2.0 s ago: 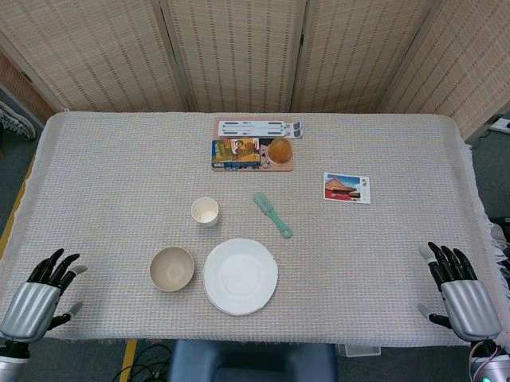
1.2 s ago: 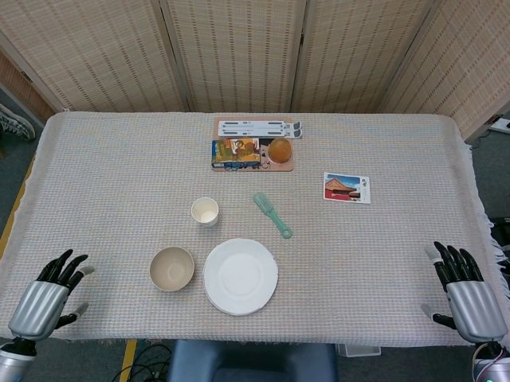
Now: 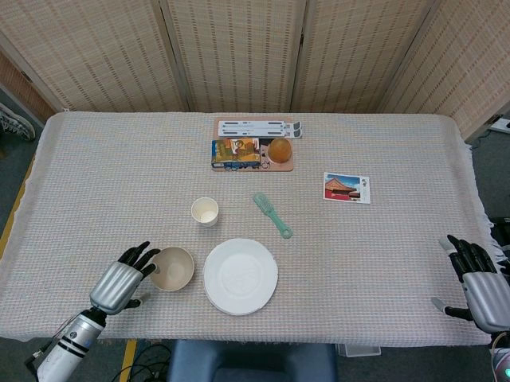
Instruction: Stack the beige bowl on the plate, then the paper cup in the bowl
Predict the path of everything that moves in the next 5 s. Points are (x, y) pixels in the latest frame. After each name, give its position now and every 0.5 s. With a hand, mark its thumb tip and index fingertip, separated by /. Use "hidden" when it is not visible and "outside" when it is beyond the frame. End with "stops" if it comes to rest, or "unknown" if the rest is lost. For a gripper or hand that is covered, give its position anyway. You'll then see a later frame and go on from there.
beige bowl: (172, 269) (172, 269) (172, 269) (172, 269) (172, 269) (172, 266) (172, 263) (184, 265) (214, 269) (226, 268) (232, 269)
left hand: (148, 297)/(159, 271) (155, 296)/(165, 271) (160, 293)/(168, 272) (163, 292)/(172, 272) (166, 292)/(172, 274) (164, 291)/(169, 274) (163, 289)/(168, 274) (176, 291)/(180, 278) (202, 295)/(208, 281) (214, 292)/(221, 279) (220, 293)/(228, 280)
right hand: (432, 299)/(440, 239) (436, 297)/(445, 236) (439, 296)/(449, 236) (441, 294)/(453, 234) (443, 293)/(455, 233) (439, 294)/(451, 234) (438, 294)/(449, 234) (437, 297)/(449, 236) (444, 300)/(458, 237) (447, 301)/(462, 238) (449, 300)/(464, 237)

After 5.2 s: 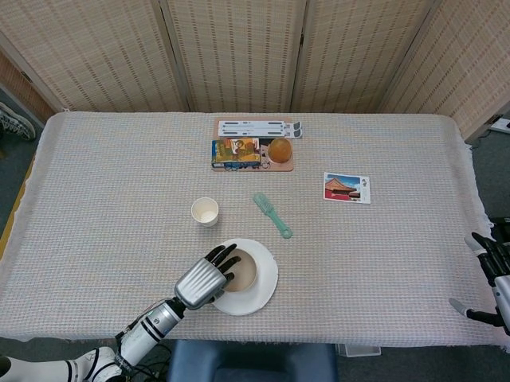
left hand: (222, 293)/(230, 280) (229, 294)/(237, 280) (232, 295)/(244, 278) (227, 298)/(247, 272) (199, 276)/(219, 241) (194, 256)/(213, 222) (195, 237)/(215, 207) (197, 229)/(220, 199) (197, 225)/(219, 197) (194, 223)/(215, 198) (195, 225)/(215, 201)
right hand: (449, 299)/(465, 237) (452, 300)/(469, 237) (454, 300)/(472, 237) (454, 300)/(472, 237) (453, 297)/(470, 235) (454, 291)/(473, 232) (456, 285)/(477, 228) (457, 282)/(478, 224) (458, 281)/(479, 222) (457, 280)/(478, 222) (453, 281)/(474, 224)

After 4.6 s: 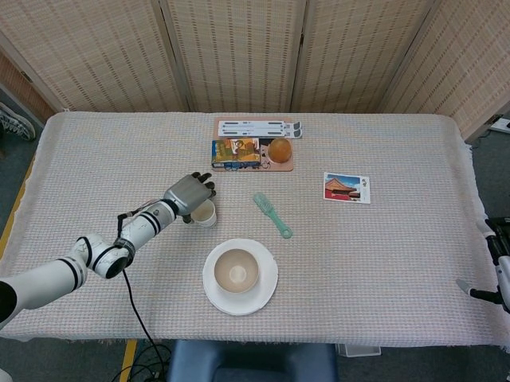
white paper cup: (203, 213) (206, 216) (210, 226) (219, 243) (228, 258) (234, 264) (232, 267) (231, 269) (234, 270) stops
left hand: (194, 222)/(214, 198) (195, 225)/(216, 201) (198, 237)/(220, 211) (208, 254)/(230, 227) (217, 270)/(239, 241) (223, 276)/(246, 248) (222, 279)/(244, 251) (220, 282)/(242, 253) (223, 285)/(247, 254) (226, 285)/(252, 249) (211, 261)/(235, 219)
right hand: (457, 280)/(477, 222) (453, 282)/(473, 224) (446, 287)/(461, 228) (447, 291)/(461, 231) (447, 295)/(462, 233) (449, 297)/(465, 235) (451, 298)/(468, 236) (454, 299)/(471, 236) (456, 299)/(475, 236) stops

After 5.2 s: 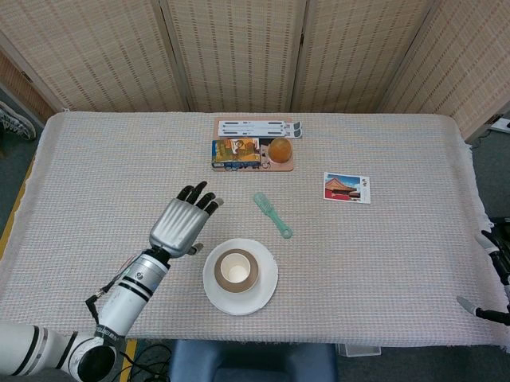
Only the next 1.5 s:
left hand: (202, 246)/(222, 201) (143, 248)/(157, 200) (73, 270)/(72, 222) (41, 275)/(30, 227)
right hand: (457, 298)/(476, 236) (446, 294)/(461, 234) (460, 290)/(482, 233) (471, 288)/(499, 234)

